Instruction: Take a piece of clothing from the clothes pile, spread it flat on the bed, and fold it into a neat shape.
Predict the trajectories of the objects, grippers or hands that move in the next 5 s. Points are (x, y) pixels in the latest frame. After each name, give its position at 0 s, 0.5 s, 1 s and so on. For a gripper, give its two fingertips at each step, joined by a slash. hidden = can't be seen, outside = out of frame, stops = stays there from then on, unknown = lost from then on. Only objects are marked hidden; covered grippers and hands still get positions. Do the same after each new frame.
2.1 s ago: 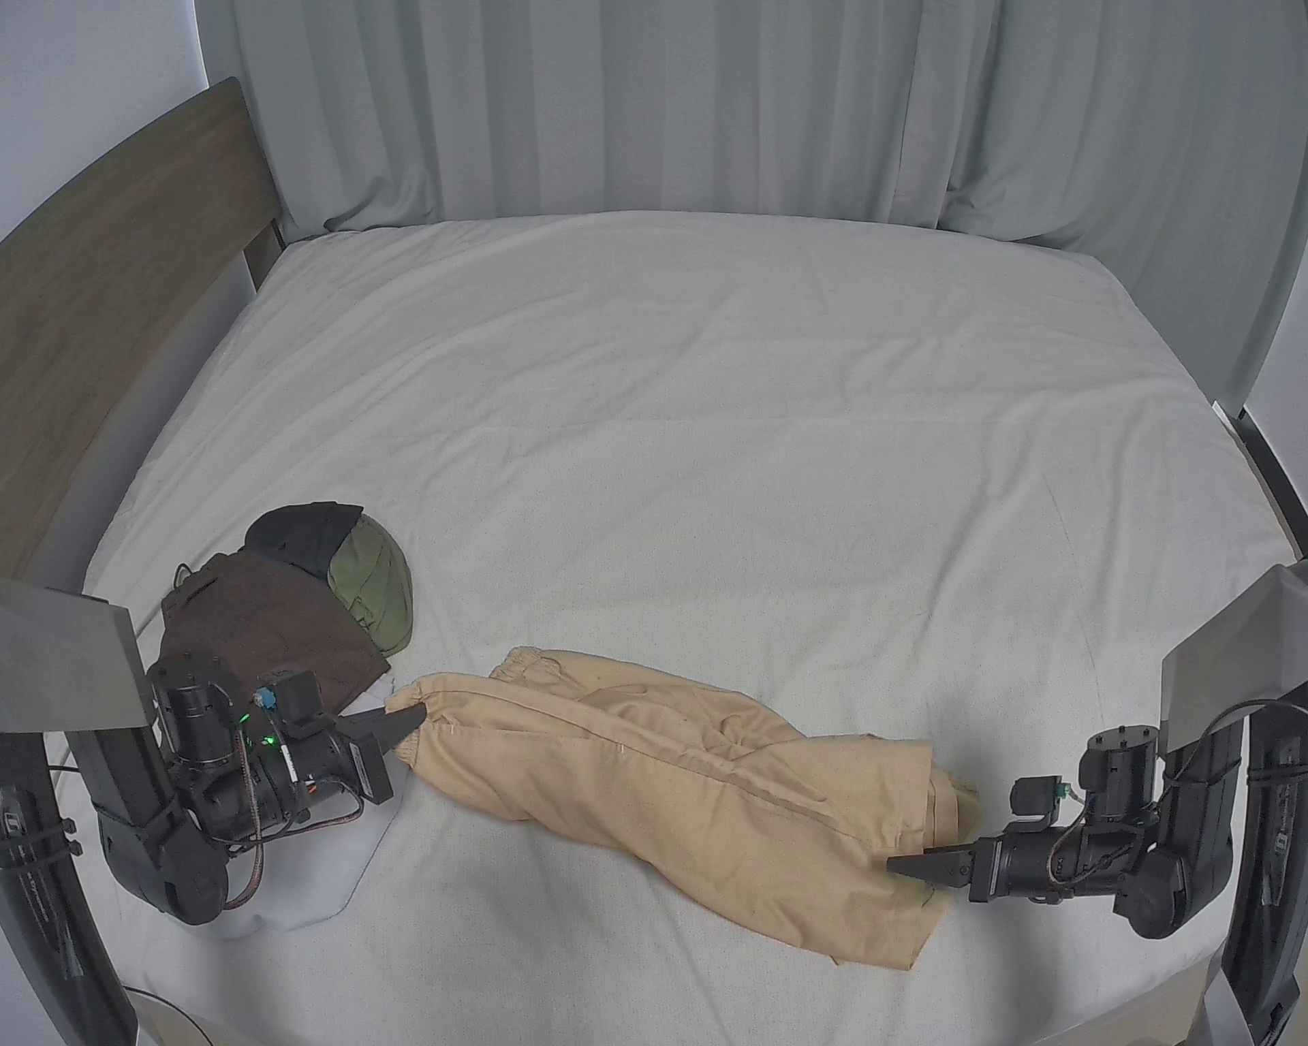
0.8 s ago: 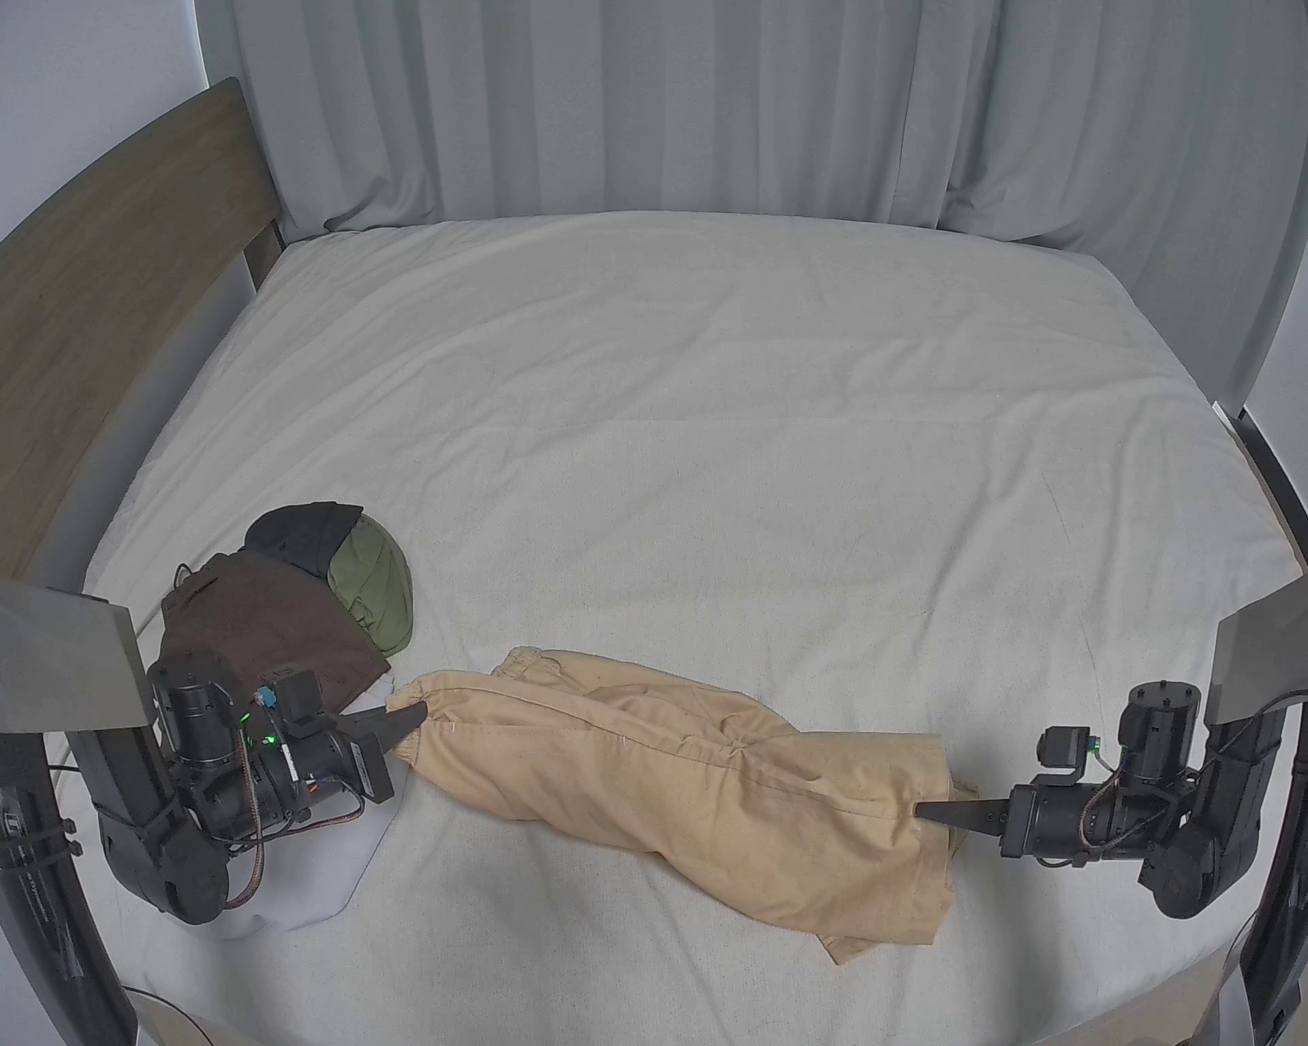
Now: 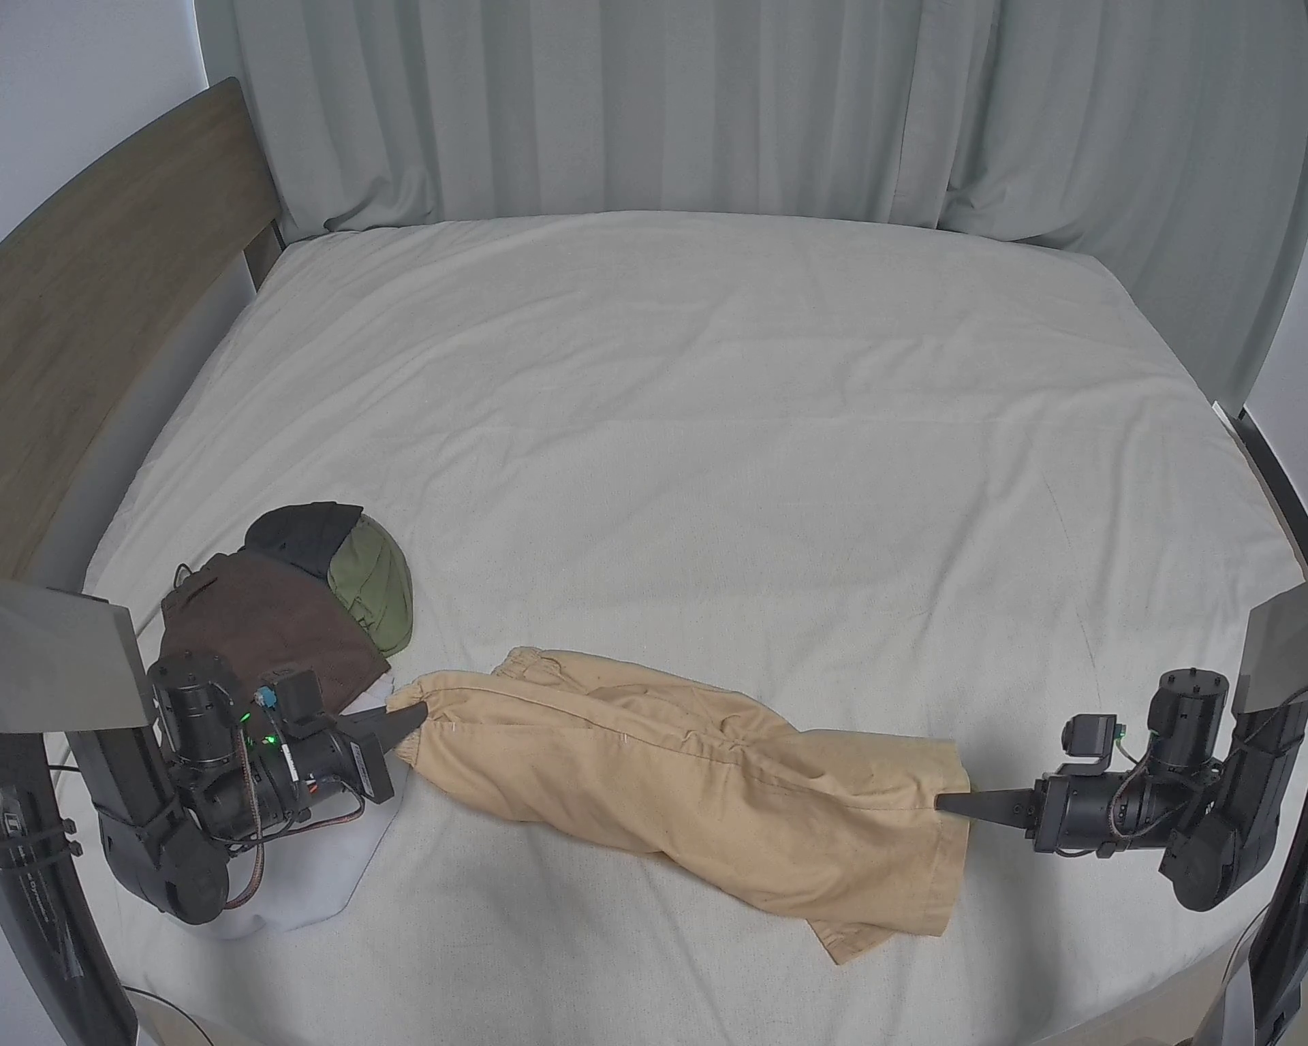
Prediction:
khaki shorts: (703, 782) (699, 784) (697, 782) (698, 783) (698, 784) (699, 783) (698, 778) (699, 766) (701, 745) (698, 721) (696, 697)
robot's left gripper: (420, 709)/(424, 710) (420, 708)/(424, 710) (420, 708)/(424, 710) (420, 708)/(424, 710) (420, 708)/(424, 710) (420, 708)/(424, 709) (421, 685)/(425, 687) (415, 643)/(419, 645) (411, 611)/(415, 612) (395, 575)/(398, 576) (364, 531)/(367, 530)
robot's right gripper: (940, 798)/(941, 798) (905, 833)/(923, 816) (880, 835)/(912, 818) (854, 847)/(890, 826) (844, 845)/(881, 821) (864, 831)/(867, 829) (871, 804)/(873, 803) (884, 741)/(886, 739) (900, 691)/(901, 689) (907, 651)/(909, 649) (916, 582)/(917, 581)

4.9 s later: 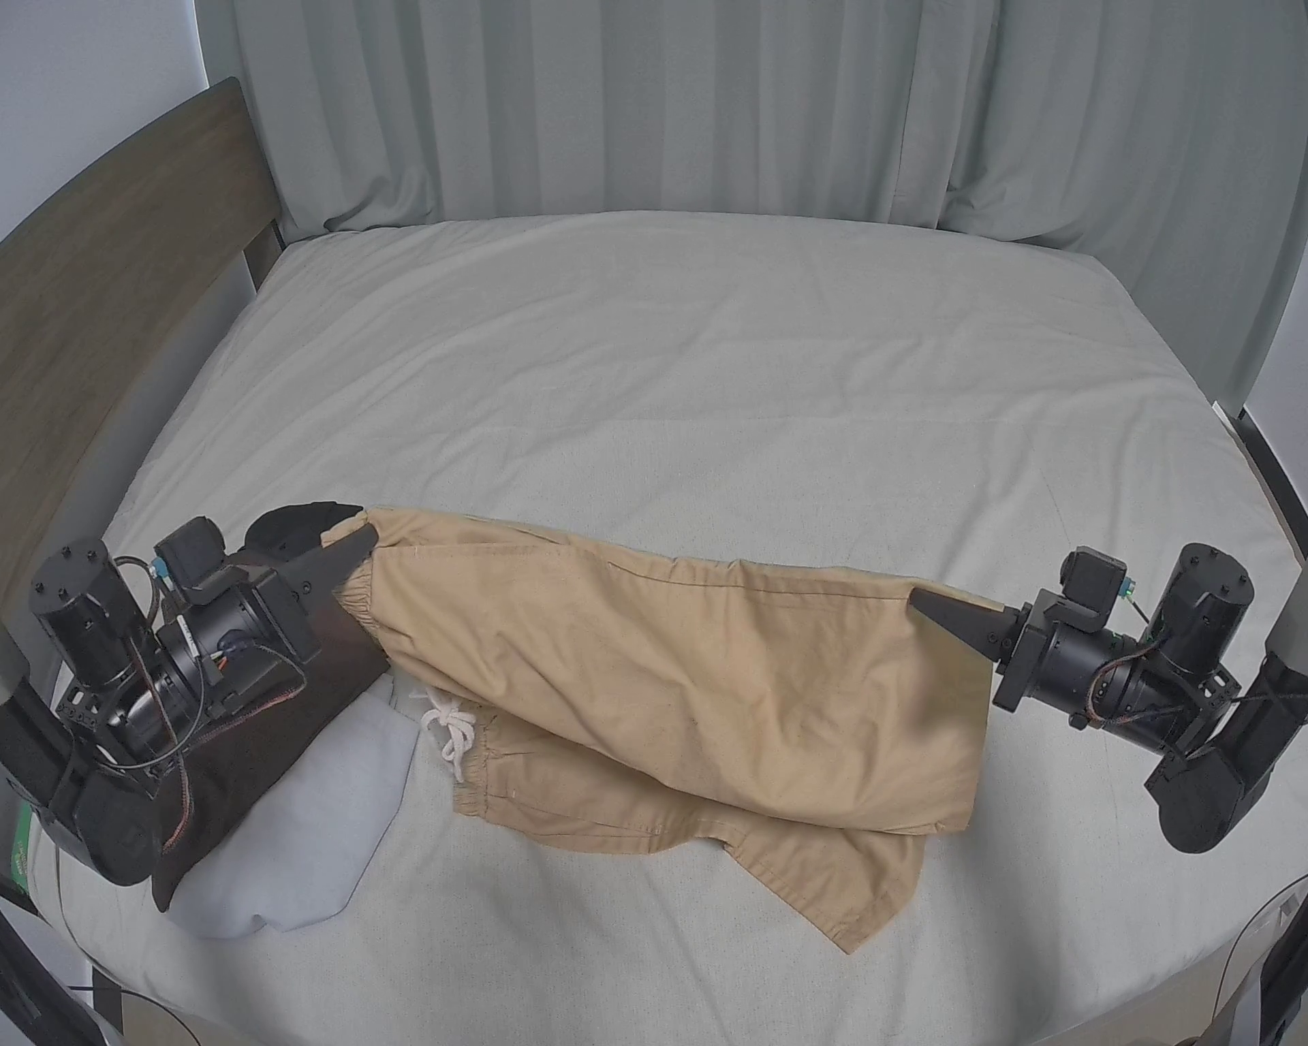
khaki shorts: (697, 701) (696, 686) (700, 678) (703, 674) (703, 670) (703, 662) (706, 662) (706, 661) (703, 658) (703, 649) (703, 646)
robot's left gripper: (368, 536)/(371, 536) (366, 534)/(369, 534) (389, 550)/(393, 550) (394, 537)/(397, 536) (395, 531)/(398, 531) (387, 508)/(390, 507) (387, 509)/(391, 508) (387, 509)/(390, 508) (388, 506)/(392, 505) (403, 499)/(406, 498) (413, 486)/(417, 485)
robot's right gripper: (915, 592)/(917, 591) (923, 551)/(925, 550) (935, 522)/(937, 521) (943, 516)/(945, 516) (944, 513)/(946, 512) (961, 505)/(963, 504) (972, 502)/(974, 502) (976, 502)/(978, 501) (957, 479)/(959, 479) (937, 441)/(939, 441) (923, 440)/(926, 440)

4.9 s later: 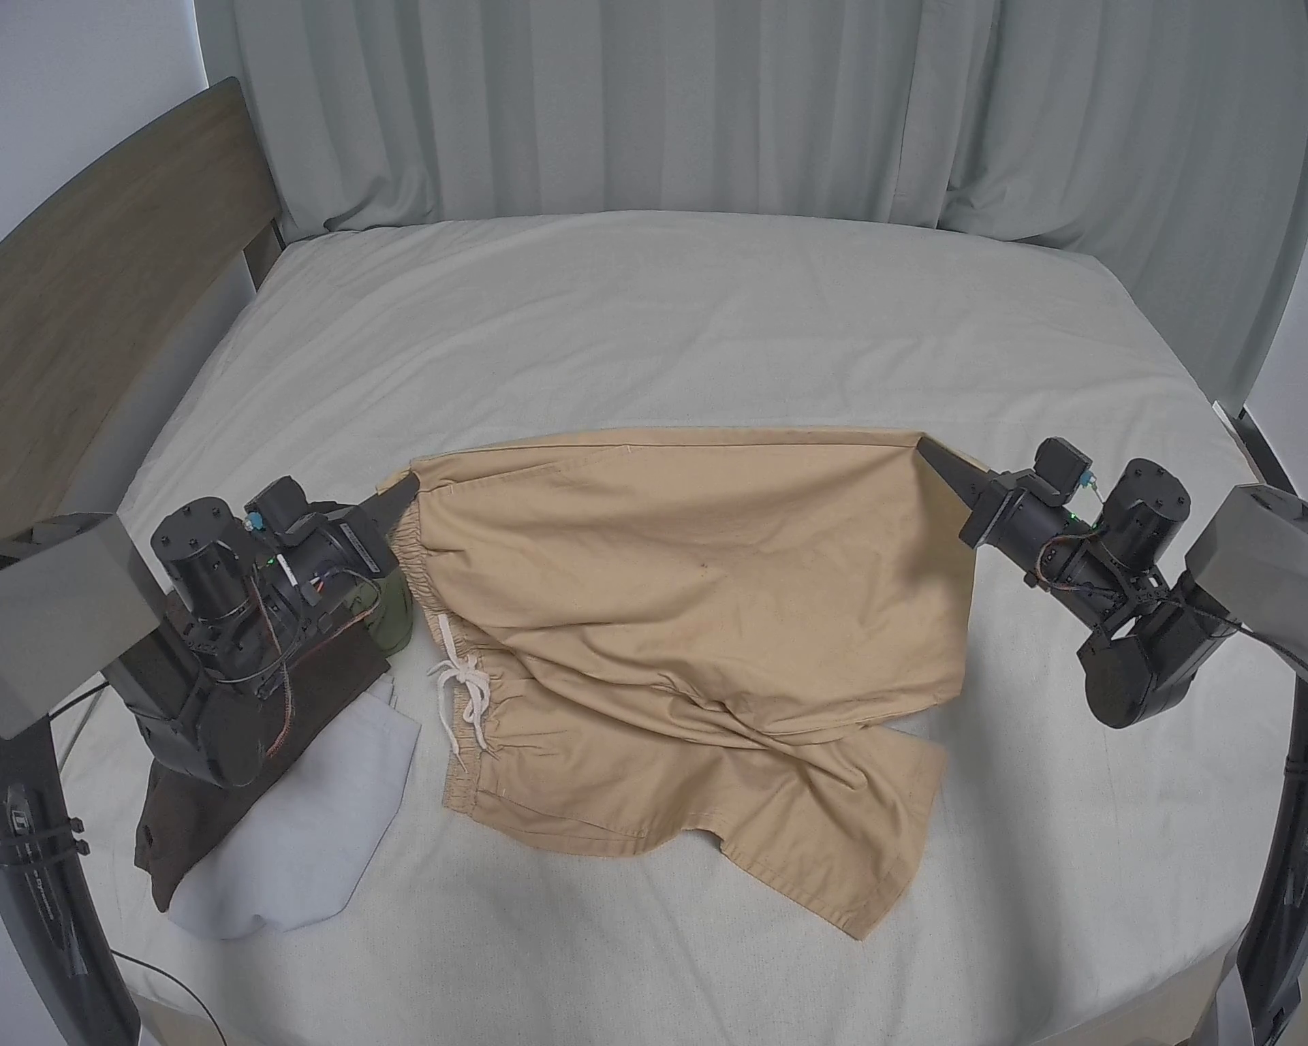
khaki shorts: (703, 646) (702, 646) (700, 646) (699, 646) (698, 651) (696, 665) (693, 680) stops
robot's left gripper: (409, 485)/(413, 484) (422, 480)/(426, 479) (429, 480)/(432, 479) (432, 489)/(435, 487) (435, 492)/(438, 490) (423, 504)/(458, 486) (412, 533)/(466, 504) (395, 540)/(447, 516) (370, 501)/(410, 486) (351, 482)/(388, 483) (351, 490)/(391, 500)
robot's right gripper: (925, 441)/(928, 440) (912, 439)/(913, 439) (896, 422)/(899, 422) (884, 414)/(886, 414) (878, 422)/(881, 422) (856, 424)/(895, 424) (858, 473)/(906, 473) (887, 505)/(935, 504) (922, 507)/(967, 500) stops

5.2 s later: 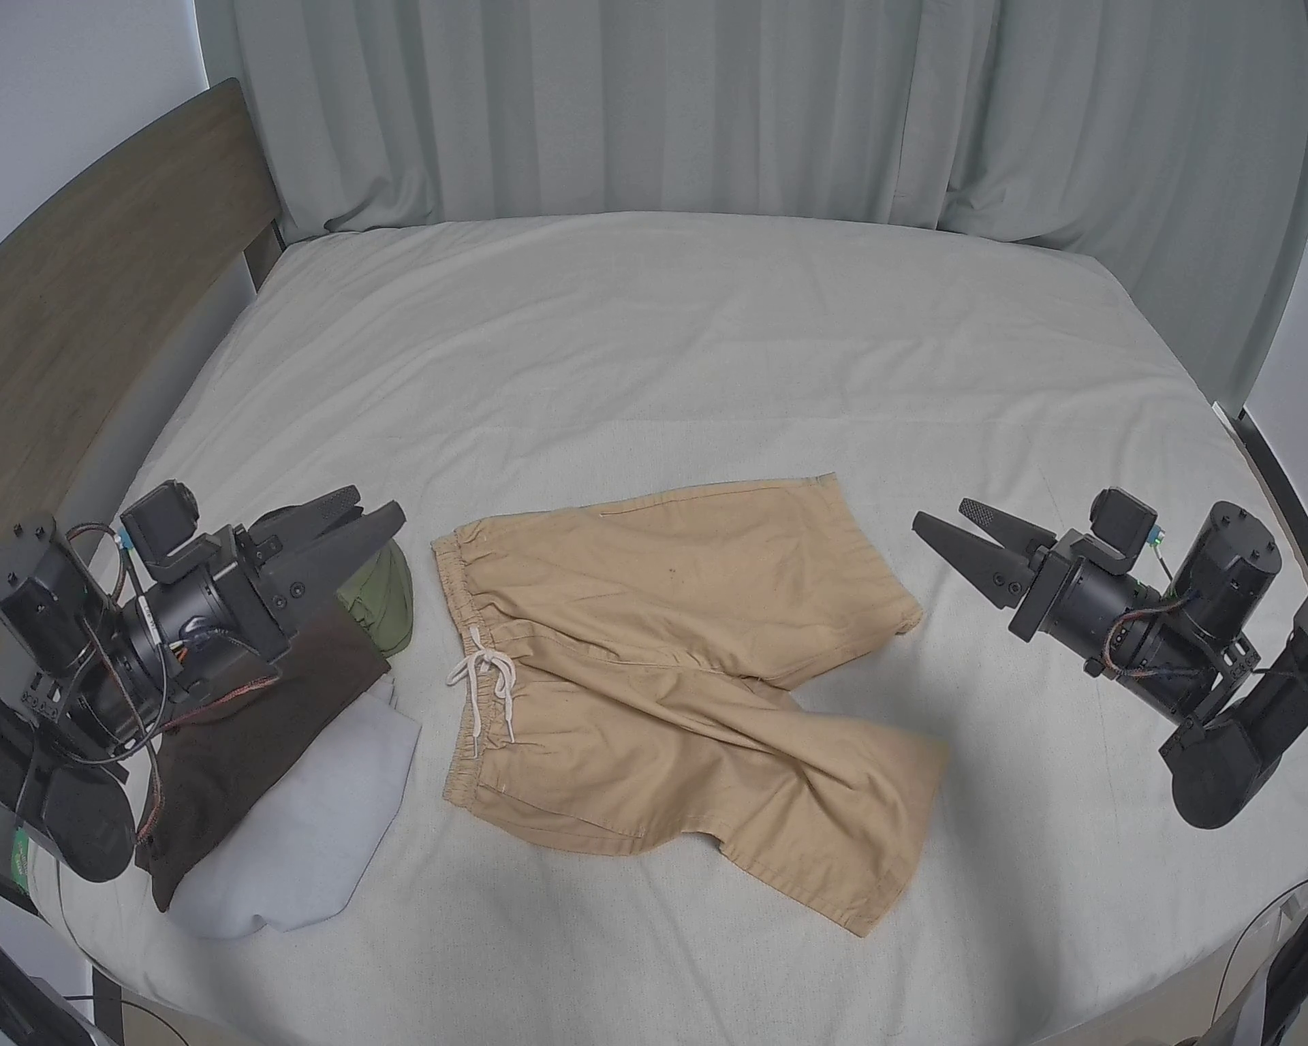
robot's left gripper: (353, 496)/(394, 516) (362, 533)/(408, 576) (387, 607)/(448, 678) (390, 683)/(449, 733) (389, 720)/(446, 755) (403, 759)/(457, 785) (417, 776)/(474, 793) (447, 779)/(507, 781) (469, 789)/(499, 790) (464, 814)/(469, 815) (445, 836)/(450, 837)
robot's right gripper: (920, 516)/(965, 502) (917, 538)/(962, 523) (911, 559)/(957, 544) (906, 630)/(954, 616) (902, 687)/(954, 671) (900, 695)/(952, 678) (899, 694)/(951, 677) (897, 695)/(950, 677) (897, 694)/(949, 677) (897, 699)/(950, 681) (896, 714)/(950, 692)

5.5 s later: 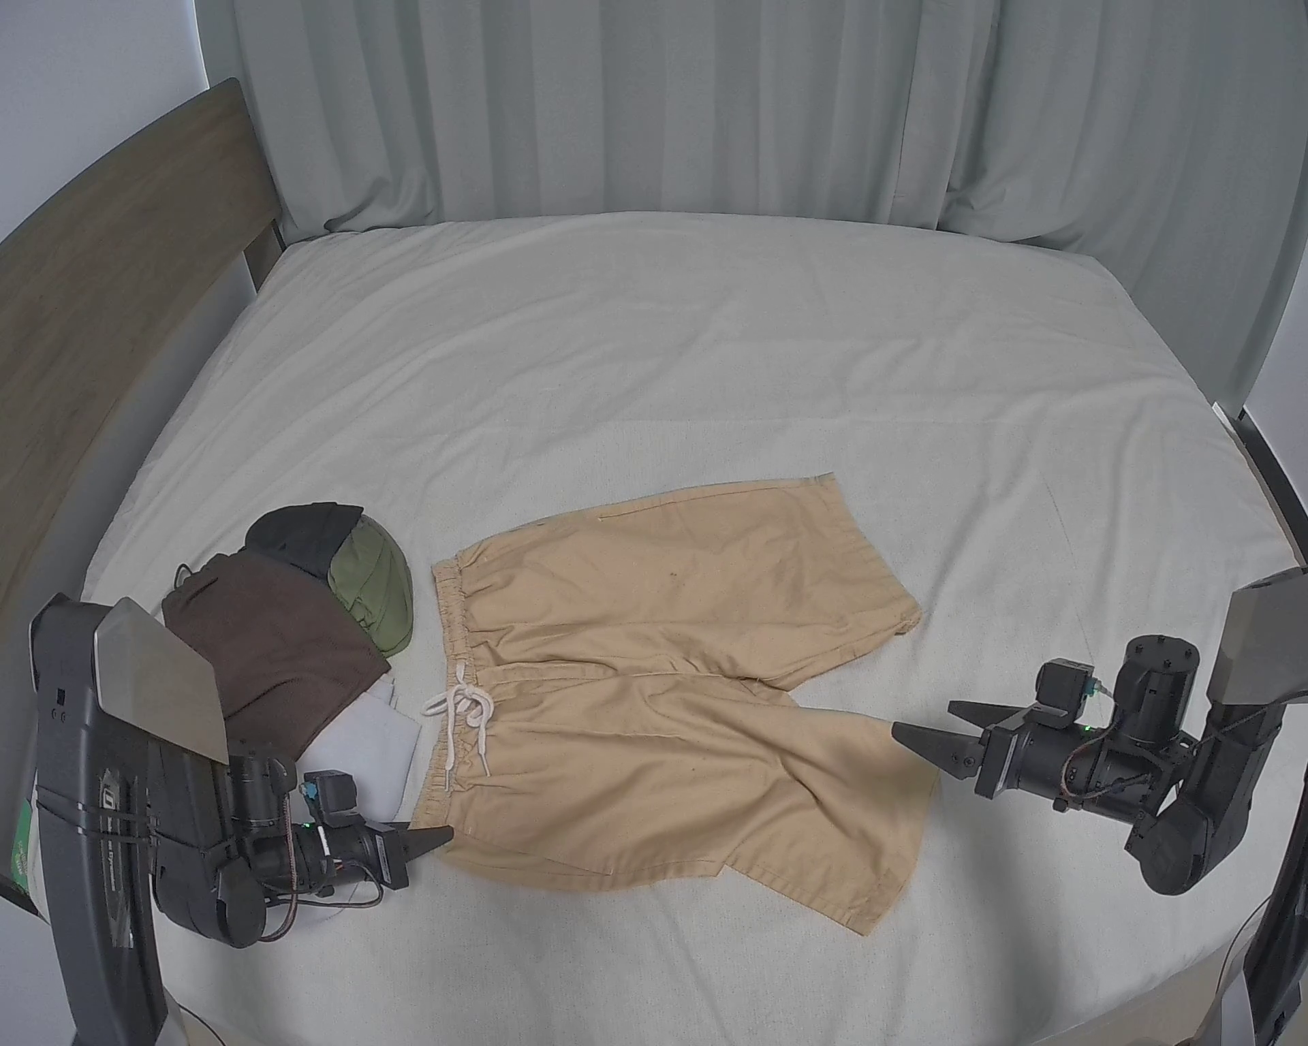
robot's left gripper: (437, 829)/(450, 833) (413, 781)/(470, 804) (419, 767)/(477, 793) (424, 770)/(482, 797) (426, 774)/(484, 801) (429, 780)/(487, 808) stops
robot's right gripper: (897, 723)/(952, 702) (901, 747)/(956, 734) (896, 764)/(951, 754) (874, 753)/(926, 756) (886, 689)/(936, 701) (898, 695)/(949, 708) (884, 738)/(937, 746) (888, 696)/(939, 706) (893, 674)/(943, 687) (895, 669)/(939, 693) (910, 673)/(932, 689)

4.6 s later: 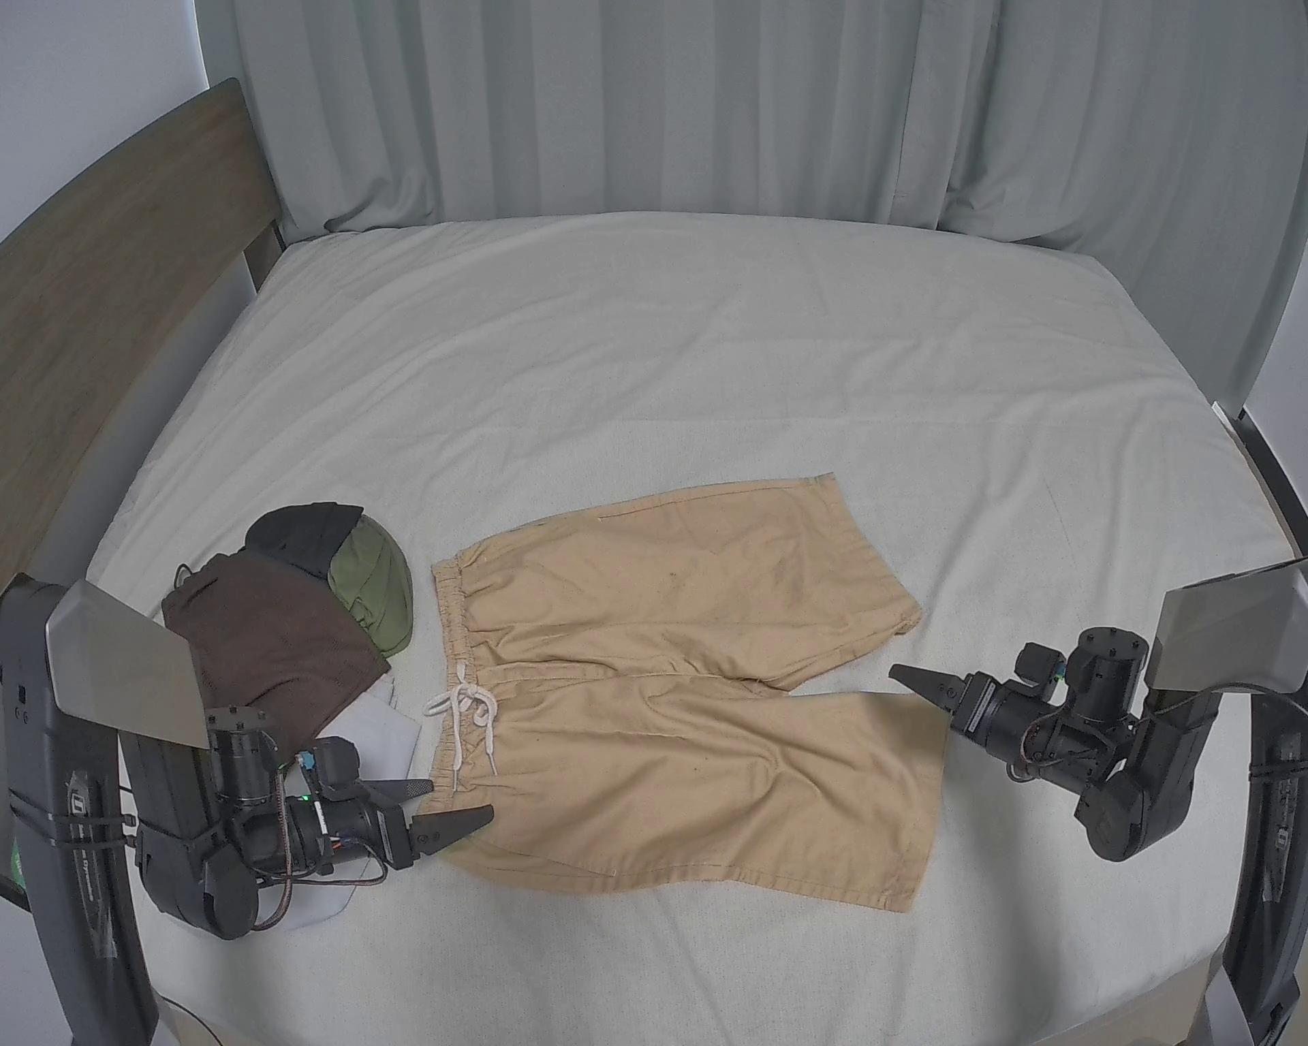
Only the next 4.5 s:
robot's left gripper: (433, 787)/(490, 814) (432, 787)/(490, 814) (433, 786)/(490, 814) (432, 786)/(490, 813) (432, 786)/(490, 813) (431, 785)/(488, 812) (426, 785)/(484, 812) (420, 786)/(478, 815) (410, 805)/(467, 835) (421, 823)/(479, 843)
robot's right gripper: (895, 667)/(938, 694) (918, 678)/(926, 683) (927, 662)/(929, 663) (924, 662)/(926, 663) (922, 645)/(925, 646) (897, 628)/(946, 644) (866, 682)/(919, 673) (857, 702)/(910, 688) stops

